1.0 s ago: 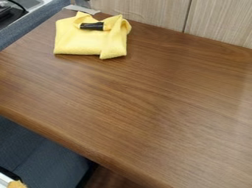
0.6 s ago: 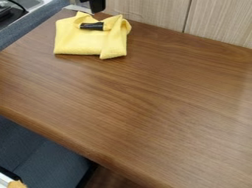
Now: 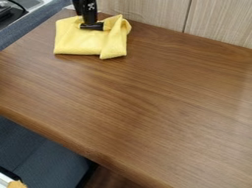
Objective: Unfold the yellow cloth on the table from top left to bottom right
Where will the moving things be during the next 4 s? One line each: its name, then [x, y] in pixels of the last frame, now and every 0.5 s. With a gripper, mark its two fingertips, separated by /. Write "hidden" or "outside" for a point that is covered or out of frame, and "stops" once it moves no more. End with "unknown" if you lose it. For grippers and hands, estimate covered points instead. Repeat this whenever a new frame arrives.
yellow cloth: [92, 36] [92, 36] [92, 37] [92, 37] [91, 36] [89, 44] [88, 51] [88, 54] [87, 56]
black robot gripper: [91, 24]/[80, 15] [99, 34]/[90, 25] [98, 31]/[94, 28] [97, 33]/[93, 30] [89, 28]/[85, 26] [77, 59]/[74, 54] [74, 81]/[70, 75] [73, 88]/[70, 82] [74, 93]/[70, 86]

